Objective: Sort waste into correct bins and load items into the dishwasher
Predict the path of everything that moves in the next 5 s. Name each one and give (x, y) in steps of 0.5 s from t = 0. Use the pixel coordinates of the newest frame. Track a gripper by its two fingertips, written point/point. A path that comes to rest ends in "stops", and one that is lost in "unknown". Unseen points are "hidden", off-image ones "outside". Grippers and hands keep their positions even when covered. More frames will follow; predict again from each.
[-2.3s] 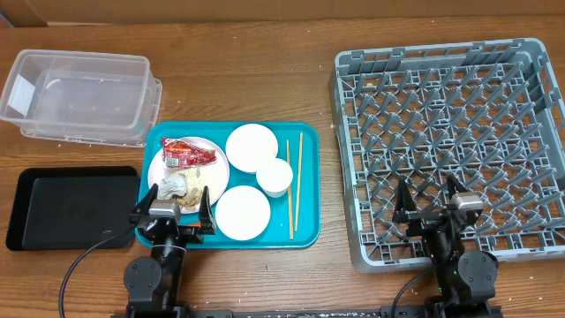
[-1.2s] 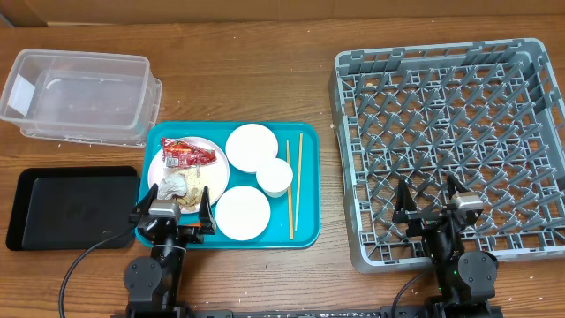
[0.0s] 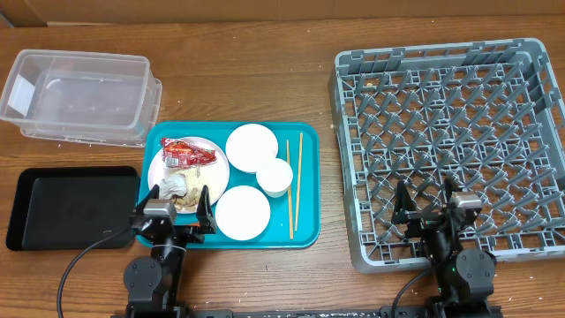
robot's left gripper: (159, 187)/(205, 188) (153, 193)/(200, 190) (145, 191)/(195, 184) (146, 183)/(195, 175) (149, 193)/(192, 181) (158, 193)/(176, 187) (167, 190)/(167, 190) (155, 164)/(155, 164) (151, 189)/(179, 180) (167, 188)/(172, 186) (166, 187)/(167, 187)
robot's right gripper: (401, 182)/(444, 180) (412, 175)/(459, 177) (409, 156)/(458, 163) (404, 161)/(452, 168) (404, 162)/(453, 169) stops

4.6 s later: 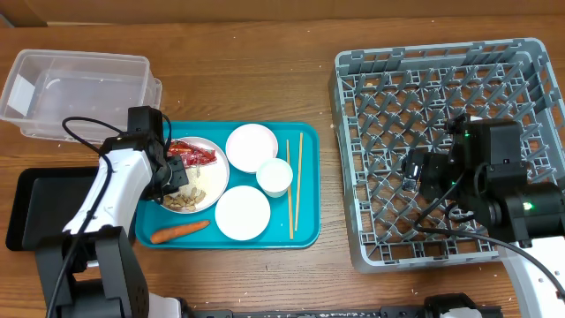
red snack wrapper: (187, 154) (187, 154) (187, 154) (187, 154) (187, 154) (188, 154) (192, 155) hidden hidden hidden (110, 117)
robot's left gripper: (170, 188)/(170, 188) (163, 179)/(163, 179) (142, 133)/(142, 133) (92, 97)/(106, 89) (134, 139)/(161, 126) (153, 157)/(183, 148) (172, 156)/(173, 155) (152, 123)/(152, 123) (93, 91)/(98, 89) (126, 109)/(159, 97) (223, 150)/(257, 150)
robot's right gripper: (404, 165)/(453, 172) (404, 165)/(453, 173) (404, 165)/(453, 173) (404, 168)/(453, 175) (404, 169)/(453, 177) (404, 170)/(453, 177) (404, 170)/(453, 177) (405, 170)/(453, 177) (405, 170)/(453, 177) (405, 170)/(453, 177) (414, 177)/(465, 185)

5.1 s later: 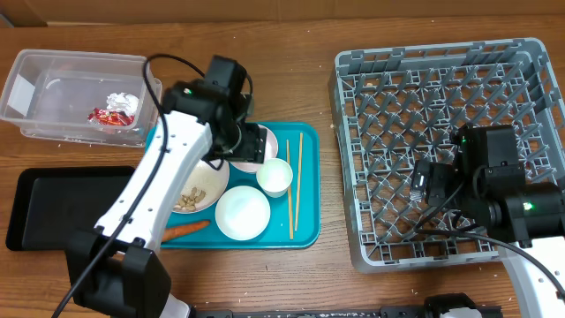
white cup: (275, 178) (275, 178) (276, 180) (301, 137) (341, 138) (360, 142) (364, 141) (366, 140) (367, 136) (366, 131) (366, 131)
robot's left gripper: (229, 156)/(263, 157) (252, 176)/(272, 178) (262, 178)/(262, 178) (278, 130)/(279, 130) (326, 137)/(326, 137) (347, 140)/(347, 140) (347, 137)/(347, 137) (349, 135)/(349, 135) (351, 129)/(351, 129) (350, 128)/(350, 128) (332, 138)/(346, 134)
robot's right gripper: (415, 178)/(466, 186) (416, 178)/(467, 187) (417, 179)/(468, 187) (426, 141)/(471, 156) (366, 156)/(381, 144) (369, 155)/(373, 142) (369, 156)/(372, 146) (368, 159)/(373, 145) (368, 158)/(374, 147) (369, 153)/(374, 143) (370, 151)/(379, 143)

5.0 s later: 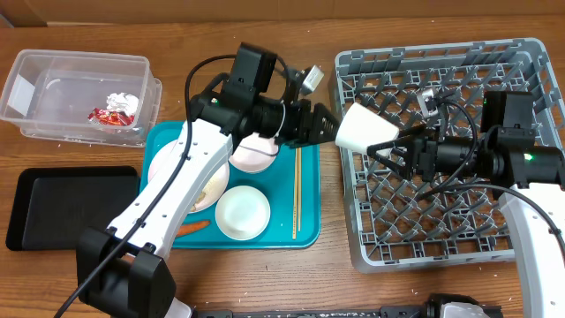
white cup: (366, 131) (427, 123) hidden (515, 202) (510, 200) (508, 196) stops
robot's left gripper: (332, 138)/(346, 134) (221, 140)/(245, 135) (160, 146)/(187, 138) (159, 146)/(187, 138) (158, 148)/(187, 140) (153, 154)/(191, 143) stops
robot's right gripper: (370, 151)/(379, 143) (426, 141)/(451, 148) (517, 181)/(542, 205) (509, 197)/(532, 221) (496, 183)/(530, 219) (448, 128)/(484, 149) (323, 160)/(357, 157) (296, 182)/(318, 181) (297, 187)/(314, 187) (302, 192)/(315, 192) (307, 192)/(313, 192)

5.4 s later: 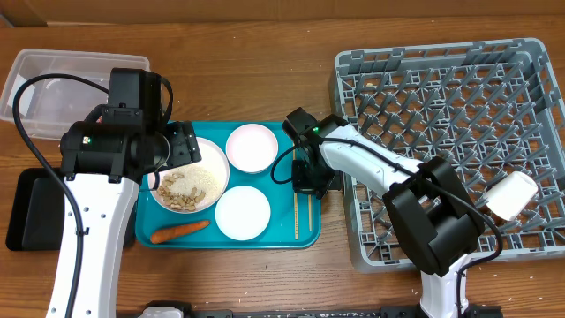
wooden chopstick: (309, 182) (329, 185) (349, 188) (365, 191) (361, 193) stops
wooden chopstick: (296, 190) (296, 190) (296, 190) (296, 190) (296, 190) (296, 190) (296, 190) (297, 190) (298, 190) (297, 191) (306, 184)
robot's right gripper: (311, 193)/(312, 193) (320, 192)/(320, 192) (367, 177)/(367, 177) (364, 196)/(379, 194) (323, 152)/(342, 149) (296, 196)/(313, 194) (297, 207)/(312, 205) (301, 207)/(313, 207) (299, 206)/(309, 205) (297, 211)/(301, 210) (308, 211)/(308, 211)

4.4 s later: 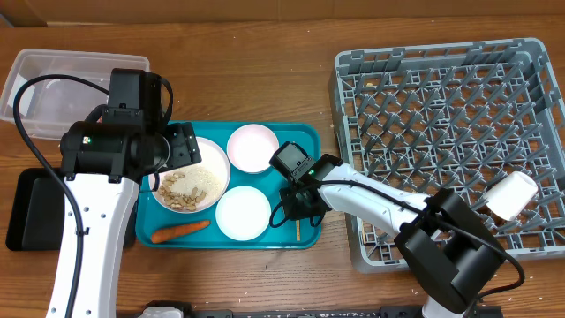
wooden chopstick: (297, 191) (298, 193) (340, 148) (355, 164) (367, 176) stops
small pale pink bowl: (253, 148) (253, 148) (253, 148) (253, 148) (253, 148) (253, 148) (253, 148) (266, 154) (360, 96) (470, 61) (560, 72)
robot's right gripper: (295, 211)/(302, 210) (304, 212)/(304, 212) (343, 162)/(343, 162) (380, 189)/(380, 189) (368, 194)/(387, 192) (325, 123)/(347, 122) (277, 141)/(297, 139) (282, 161)/(283, 161) (387, 86)/(387, 86) (554, 60)/(554, 60) outside

